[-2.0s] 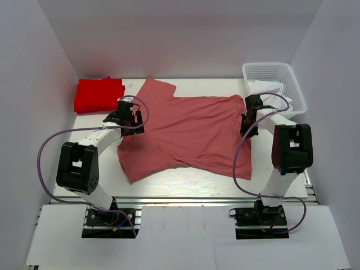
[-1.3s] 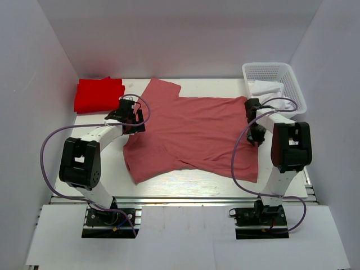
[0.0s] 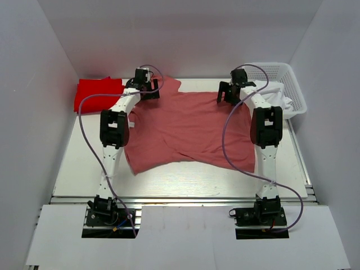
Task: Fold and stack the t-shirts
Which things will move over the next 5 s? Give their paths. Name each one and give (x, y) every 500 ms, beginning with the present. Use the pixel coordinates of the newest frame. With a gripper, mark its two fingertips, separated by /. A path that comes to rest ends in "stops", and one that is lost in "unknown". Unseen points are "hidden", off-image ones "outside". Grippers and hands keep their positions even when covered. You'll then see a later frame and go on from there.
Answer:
robot's left gripper: (142, 99)/(157, 98) (137, 95)/(151, 93) (129, 125)/(145, 120) (123, 151)/(138, 144) (125, 152)/(137, 147) (134, 146)/(134, 146) (166, 162)/(166, 162) (171, 181)/(171, 181) (159, 154)/(173, 157) (136, 145)/(153, 139) (131, 143)/(149, 136)
robot's right gripper: (218, 102)/(232, 105) (210, 100)/(223, 99) (208, 119)/(222, 119) (208, 126)/(221, 128) (209, 126)/(223, 127) (209, 127)/(223, 128) (207, 127)/(221, 128) (199, 130)/(211, 127) (179, 146)/(190, 140) (170, 150)/(174, 148) (178, 166)/(178, 166)

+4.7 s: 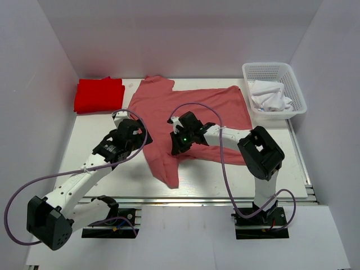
robot's left gripper: (131, 142)/(149, 136) (133, 145)/(151, 140) (145, 143)/(162, 142) (159, 147)/(175, 148) (138, 162)/(156, 162) (112, 174)/(131, 167) (135, 146)/(153, 142) (141, 161)/(158, 158) (122, 178)/(139, 171) (136, 148)/(154, 144) (139, 137)/(155, 134)
robot's right gripper: (172, 154)/(172, 154) (189, 186)/(190, 185) (190, 165)/(204, 158) (210, 132)/(227, 134) (217, 138)/(233, 141) (219, 138)/(235, 142) (217, 137)/(233, 139) (215, 138)/(231, 141) (216, 138)/(231, 141) (216, 135)/(232, 137) (220, 128)/(235, 131)

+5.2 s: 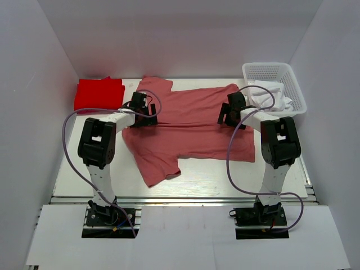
salmon-pink t-shirt: (183, 125) (184, 119) (184, 119) (184, 119) (184, 119) (184, 120) (184, 121) (185, 124) (186, 128) (186, 123) (186, 116)
robot's left gripper: (139, 126)/(155, 124) (143, 117)/(157, 117) (134, 135)/(150, 132) (130, 174)/(145, 168) (143, 168)/(143, 168) (143, 168)/(143, 168) (144, 172)/(144, 172) (143, 178)/(143, 178) (150, 170)/(150, 170) (147, 129)/(147, 129) (142, 108)/(142, 108)
robot's right gripper: (222, 124)/(237, 127) (220, 120)/(235, 121) (220, 110)/(236, 111) (223, 112)/(239, 115) (233, 122)/(249, 127) (243, 148)/(260, 155) (243, 149)/(257, 157) (250, 159)/(250, 159) (247, 163)/(247, 163) (245, 142)/(245, 142) (246, 129)/(246, 129)

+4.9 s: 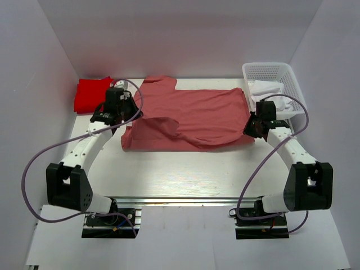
salmon-pink t-shirt: (186, 117) (186, 115) (186, 114) (186, 114) (186, 114) (186, 116) (183, 141) (183, 147) stops
robot's left gripper: (142, 113)/(142, 113) (140, 104)/(140, 104) (138, 100)/(140, 100) (128, 99)/(144, 96) (143, 120)/(157, 118) (139, 129)/(154, 125) (128, 163)/(143, 156) (125, 142)/(141, 136) (151, 143)/(163, 141) (156, 144)/(160, 144) (159, 146)/(159, 146)
robot's right gripper: (245, 132)/(245, 132) (247, 122)/(247, 122) (246, 119)/(246, 119) (233, 112)/(244, 115) (217, 116)/(231, 119) (215, 113)/(228, 118) (215, 145)/(229, 149) (213, 142)/(226, 141) (216, 141)/(230, 142) (217, 144)/(231, 145) (217, 144)/(232, 145)

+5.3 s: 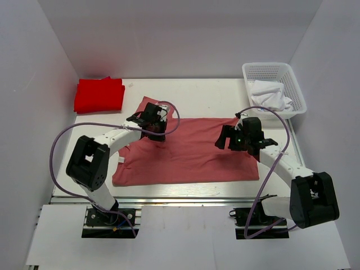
salmon-pink t-shirt: (183, 148) (183, 148) (183, 148) (183, 148) (183, 148) (183, 147) (183, 147) (183, 146) (183, 141) (184, 138) (186, 142)
robot's left gripper: (165, 140)/(165, 140) (162, 135)/(166, 136) (149, 100)/(166, 101) (135, 102)/(150, 101) (143, 98)/(148, 98) (148, 97)/(148, 97) (147, 97)/(147, 97) (145, 98)/(145, 98) (141, 85)/(141, 85) (142, 93)/(142, 93) (135, 107)/(135, 107)
robot's right gripper: (216, 144)/(230, 145) (216, 142)/(231, 143) (220, 120)/(235, 124) (217, 121)/(233, 124) (215, 122)/(230, 126) (224, 107)/(239, 112) (232, 112)/(246, 117) (237, 116)/(240, 117) (238, 105)/(238, 105) (238, 106)/(238, 106) (243, 110)/(243, 110)

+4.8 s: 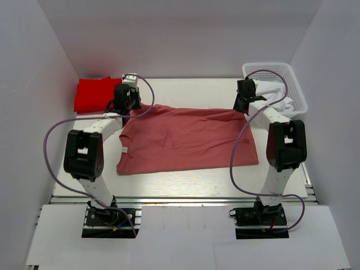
salmon-pink t-shirt: (185, 140) (187, 144) stops
robot's left gripper: (139, 99)/(139, 99) (134, 118)/(134, 118) (130, 133)/(130, 133) (132, 149)/(132, 149) (126, 158)/(140, 151) (132, 140)/(147, 135) (135, 141)/(146, 137) (142, 139)/(145, 138) (141, 137)/(144, 136) (139, 138)/(143, 137) (142, 134)/(142, 134)
robot's right gripper: (240, 108)/(240, 108) (244, 112)/(244, 112) (245, 113)/(245, 113) (246, 129)/(246, 129) (245, 131)/(261, 138) (211, 118)/(225, 120) (205, 128)/(218, 130) (206, 129)/(220, 132) stops

